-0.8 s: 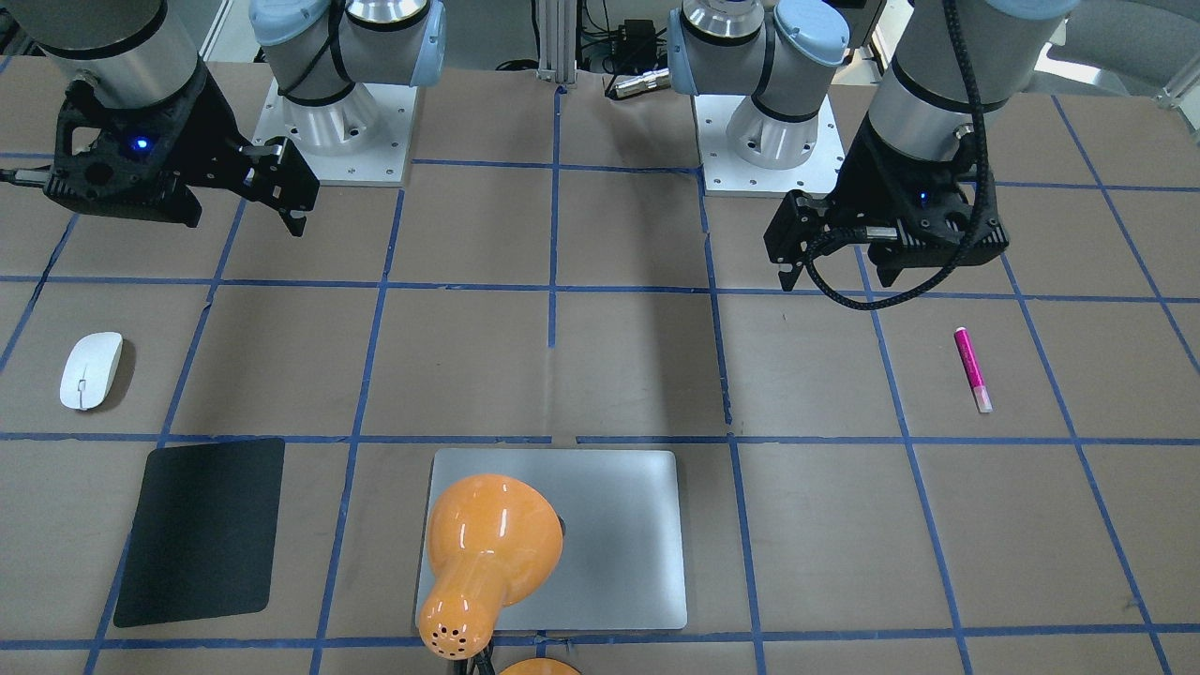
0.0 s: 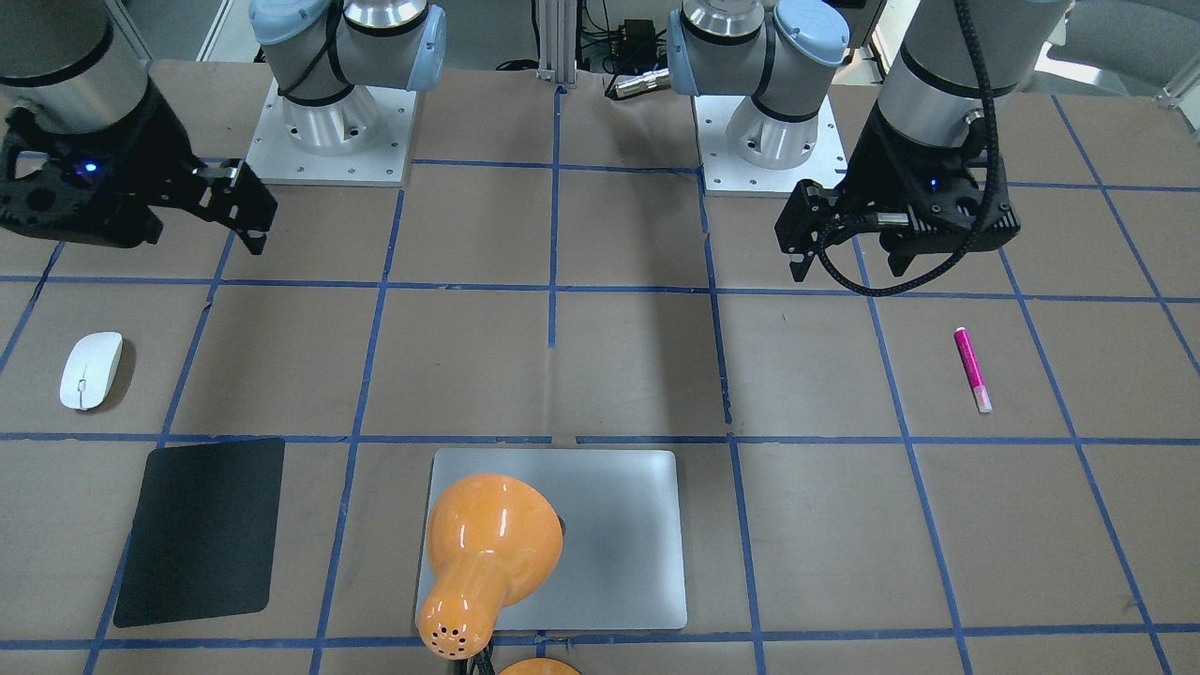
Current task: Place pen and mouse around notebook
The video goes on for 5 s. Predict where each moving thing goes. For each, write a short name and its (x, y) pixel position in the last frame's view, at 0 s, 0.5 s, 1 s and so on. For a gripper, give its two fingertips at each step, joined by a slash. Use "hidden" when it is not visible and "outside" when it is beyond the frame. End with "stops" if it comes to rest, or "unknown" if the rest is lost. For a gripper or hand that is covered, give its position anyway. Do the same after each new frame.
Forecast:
pink pen: (971, 369) (971, 369) (971, 369) (971, 369) (961, 372) (936, 379) (912, 386) (771, 386) (620, 386) (605, 383) (580, 377)
white computer mouse: (90, 369) (90, 369) (90, 369) (90, 369) (91, 369) (93, 369) (95, 369) (82, 376) (68, 382) (89, 405) (142, 459)
robot's left gripper: (889, 271)/(800, 276) (968, 285)/(887, 293) (1037, 333)/(967, 329) (1012, 361)/(951, 359) (992, 373)/(942, 372) (968, 375)/(957, 375) (922, 388)/(913, 393) (772, 412)/(767, 421) (626, 388)/(623, 398) (574, 367)/(571, 376) (564, 364)/(562, 374)
robot's right gripper: (256, 247)/(161, 236) (91, 325)/outside (40, 371)/outside (91, 381)/(20, 385) (112, 385)/(46, 385) (131, 380)/(69, 380) (126, 381)/(75, 381) (115, 382)/(74, 382) (94, 395)/(49, 396) (133, 439)/(84, 441) (184, 508)/(134, 511)

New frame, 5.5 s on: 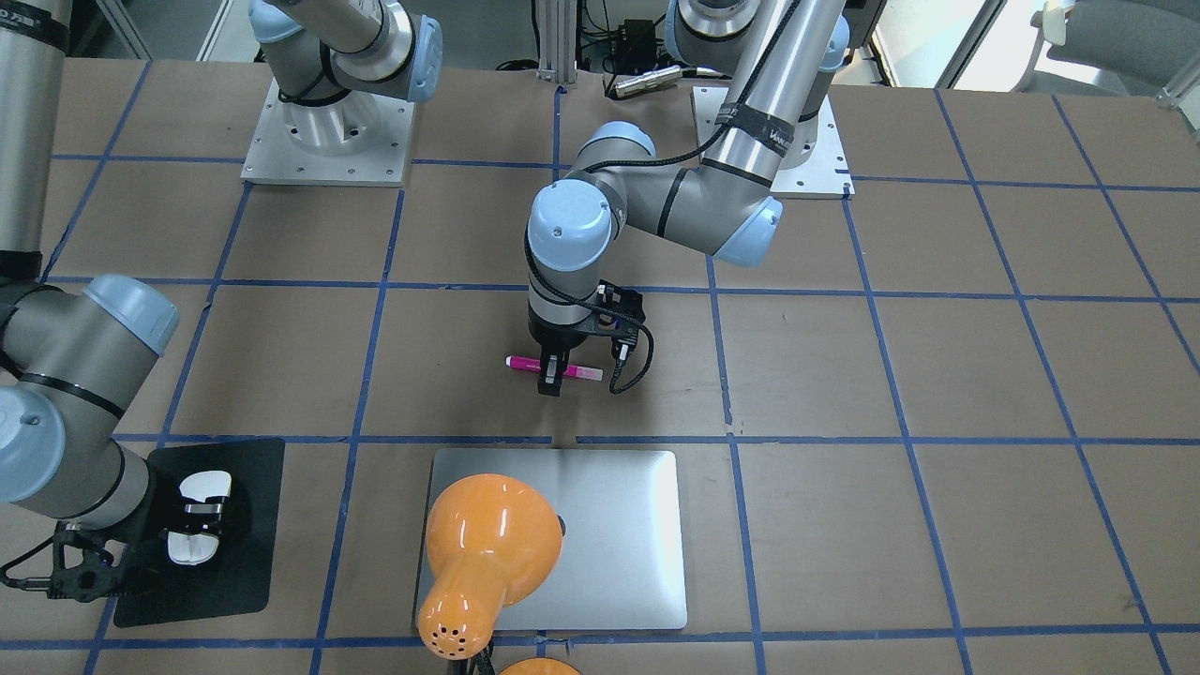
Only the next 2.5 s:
robot's left gripper: (558, 359)/(553, 388) (585, 323)/(560, 377) (688, 271)/(621, 300) (790, 245)/(706, 240) (802, 242)/(717, 235) (808, 242)/(722, 235)
robot's right gripper: (223, 529)/(176, 531) (238, 532)/(175, 534) (218, 493)/(138, 494) (192, 355)/(103, 344) (225, 256)/(134, 238) (292, 234)/(200, 219)

